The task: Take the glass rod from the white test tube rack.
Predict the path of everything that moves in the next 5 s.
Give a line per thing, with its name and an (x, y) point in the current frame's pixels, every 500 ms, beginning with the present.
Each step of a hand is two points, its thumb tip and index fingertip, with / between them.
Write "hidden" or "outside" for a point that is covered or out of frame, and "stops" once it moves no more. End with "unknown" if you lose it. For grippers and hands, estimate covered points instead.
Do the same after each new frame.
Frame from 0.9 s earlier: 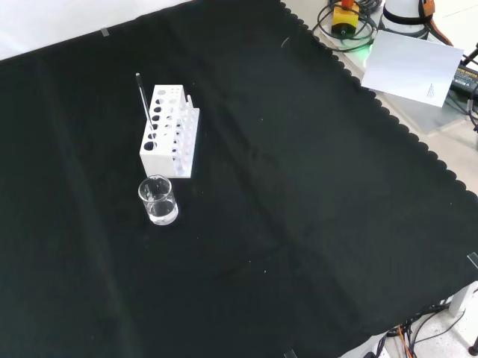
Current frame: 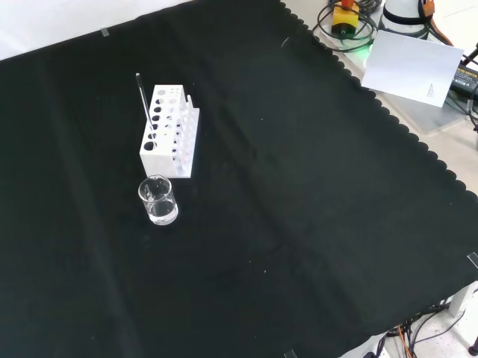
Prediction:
white and black robot hand: outside outside outside outside outside (180, 25)/(129, 11) (157, 32)/(112, 20) (135, 37)/(95, 25) (131, 45)/(95, 34) (133, 58)/(100, 49) (137, 67)/(107, 57)

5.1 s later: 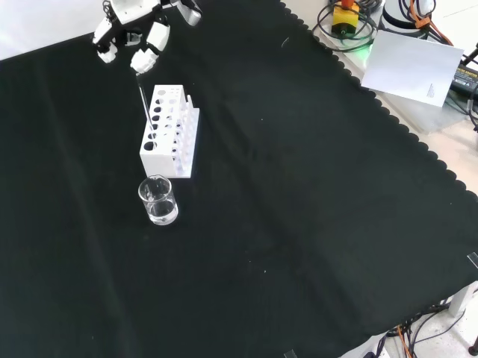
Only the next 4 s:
glass rod: (148, 111) (148, 111) (148, 111) (149, 111) (149, 109) (145, 101) (144, 88) (153, 76) (158, 72)
white and black robot hand: (138, 68)/(109, 58) (146, 75)/(116, 66) (149, 82)/(123, 74) (150, 89)/(133, 85) (150, 89)/(137, 88) (147, 78)/(135, 77) (149, 59)/(137, 58) (160, 47)/(148, 46) (167, 40)/(155, 40)

